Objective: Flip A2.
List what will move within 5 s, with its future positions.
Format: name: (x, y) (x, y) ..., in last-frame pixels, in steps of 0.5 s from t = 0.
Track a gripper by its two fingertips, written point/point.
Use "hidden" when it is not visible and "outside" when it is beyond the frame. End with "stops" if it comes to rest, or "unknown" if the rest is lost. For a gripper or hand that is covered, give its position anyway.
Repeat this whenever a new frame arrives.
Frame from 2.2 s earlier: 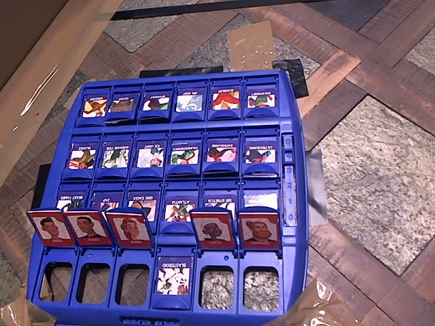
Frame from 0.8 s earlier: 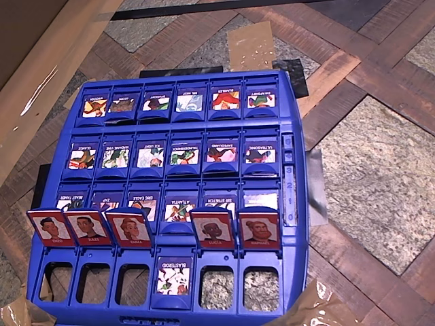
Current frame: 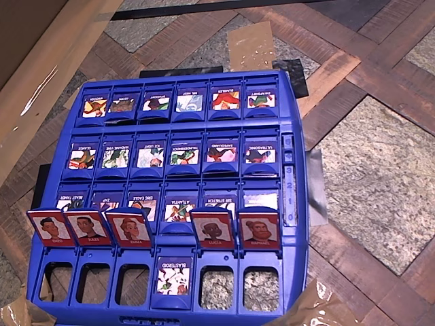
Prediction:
blue flip tile with Emma card: (129, 228) (129, 228) (129, 228) (129, 228) (129, 228) (129, 228) (129, 228) (129, 228) (129, 229) (130, 247) (133, 279)
red robot gripper: outside outside outside outside outside outside (121, 69)/(113, 66) (126, 136)/(117, 132) (128, 184)/(120, 181) (132, 209)/(124, 206) (129, 174)/(121, 171)

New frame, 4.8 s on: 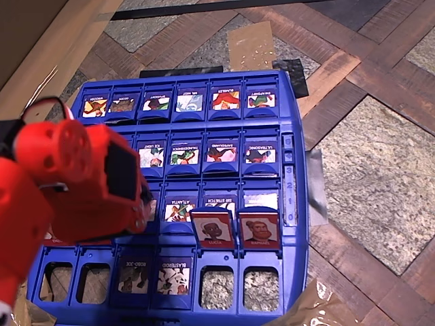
red robot gripper: (137, 216)/(129, 213) (112, 93)/(104, 89) (71, 26)/(61, 23) (33, 1)/(19, 1) outside outside outside outside outside outside outside

